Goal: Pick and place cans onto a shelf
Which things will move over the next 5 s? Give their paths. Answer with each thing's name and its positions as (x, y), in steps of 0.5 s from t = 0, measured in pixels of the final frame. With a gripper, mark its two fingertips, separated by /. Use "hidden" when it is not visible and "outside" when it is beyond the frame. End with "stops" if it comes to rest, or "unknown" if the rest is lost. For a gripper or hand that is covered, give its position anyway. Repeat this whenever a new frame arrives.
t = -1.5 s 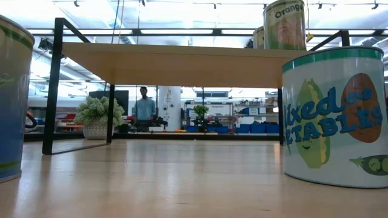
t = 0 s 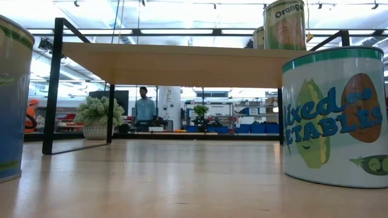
carrots can: hidden hidden hidden hidden (206, 35) (206, 35) (208, 35) (209, 35) (209, 35) (225, 37) (235, 37)
robot's left gripper: outside outside outside (190, 26)/outside (208, 54)/(209, 42) (206, 53)/(207, 40) (210, 47)/(213, 30) (199, 31)/(197, 12) (179, 45)/(177, 32) (193, 58)/(199, 48) (212, 55)/(219, 46)

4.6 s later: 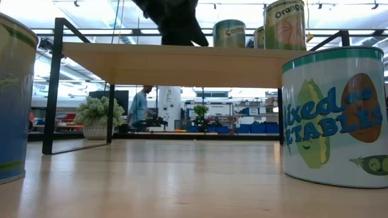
carrots can: (229, 37) (237, 37) (240, 38) stops
peas can: (12, 98) (12, 98) (12, 98) (12, 98) (12, 98) (12, 98) (13, 98) (14, 98) (17, 97) (22, 95) hidden
robot's left gripper: (199, 57)/(207, 47) (212, 54)/(220, 46) (212, 46)/(218, 38) outside outside outside outside outside (26, 106)/outside (38, 98)/outside outside

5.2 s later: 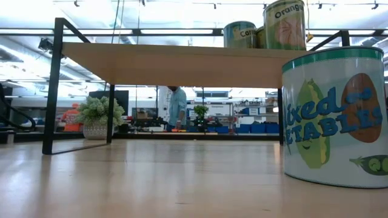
peas can: hidden hidden (226, 20) (231, 22) (232, 22) (228, 22) (228, 22) (240, 23) (244, 24) stops
robot's left gripper: outside outside (225, 24)/(237, 6) (231, 34)/(247, 15) (228, 19)/outside (202, 5)/outside (195, 37)/(202, 26) (208, 39)/(223, 28) (206, 37)/(220, 26) outside outside

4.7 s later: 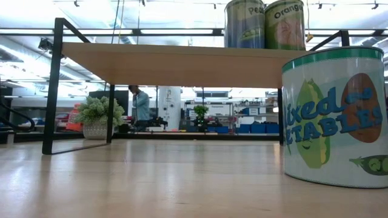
mixed vegetables can: (336, 117) (336, 117) (336, 117) (336, 117) (336, 117) (336, 117) (336, 117) (339, 117) (341, 116) (344, 116) (285, 59)
robot's right gripper: outside outside outside outside outside outside outside outside/(308, 54) (370, 42)/(292, 74) (378, 77)/(303, 95) (337, 14)/(280, 60)

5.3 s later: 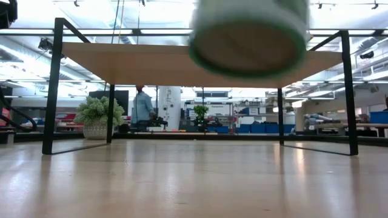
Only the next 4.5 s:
peas can: hidden (244, 24) (244, 24) (244, 24) (244, 24) (244, 24) (250, 23) stops
mixed vegetables can: (250, 25) hidden hidden (166, 6) (195, 38) (201, 42) stops
robot's right gripper: outside outside outside outside (190, 27)/(194, 38) (198, 39)/(198, 49) (200, 41)/(200, 53) (200, 40)/(199, 53) (200, 29)/(200, 43) (200, 29)/(201, 43)

